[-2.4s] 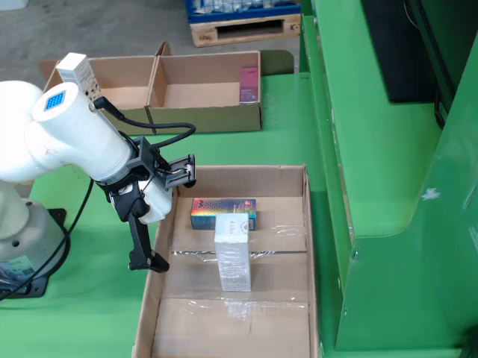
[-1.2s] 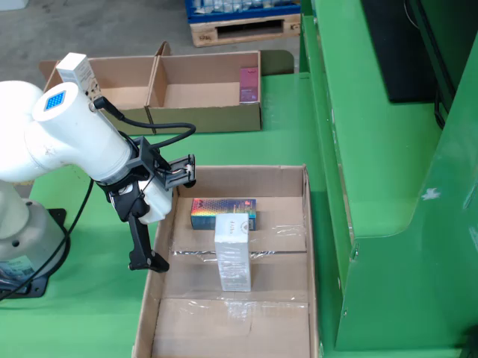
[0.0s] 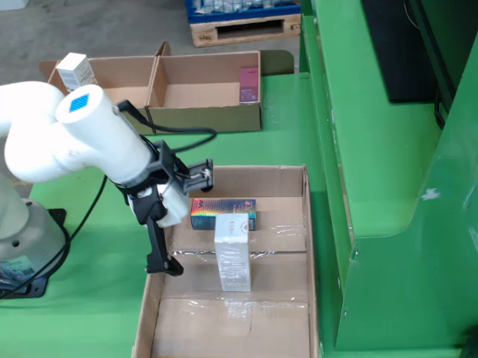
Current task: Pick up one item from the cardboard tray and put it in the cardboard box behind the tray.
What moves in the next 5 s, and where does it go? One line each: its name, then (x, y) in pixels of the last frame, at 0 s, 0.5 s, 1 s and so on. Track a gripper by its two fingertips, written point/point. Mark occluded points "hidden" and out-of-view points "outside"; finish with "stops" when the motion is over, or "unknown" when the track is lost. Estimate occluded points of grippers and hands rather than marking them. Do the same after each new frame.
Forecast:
robot's right gripper: (184, 199)/(181, 265) (190, 207)/(188, 271) (188, 221)/(186, 283) (197, 210)/(197, 272) (213, 186)/(215, 251) (213, 184)/(216, 249) (213, 184)/(216, 249) (218, 192)/(221, 256) (247, 204)/(250, 266) (261, 193)/(266, 257) (261, 193)/(266, 257)

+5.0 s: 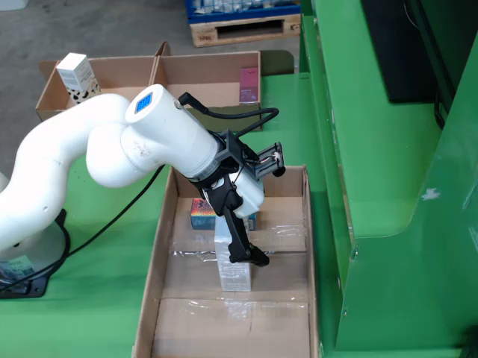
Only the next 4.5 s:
robot's right gripper: (261, 193)/(266, 257) (253, 197)/(258, 260) (229, 189)/(234, 254) (210, 202)/(212, 266) (210, 202)/(212, 266) (210, 202)/(212, 266) (231, 200)/(236, 263) (245, 191)/(252, 253) stops

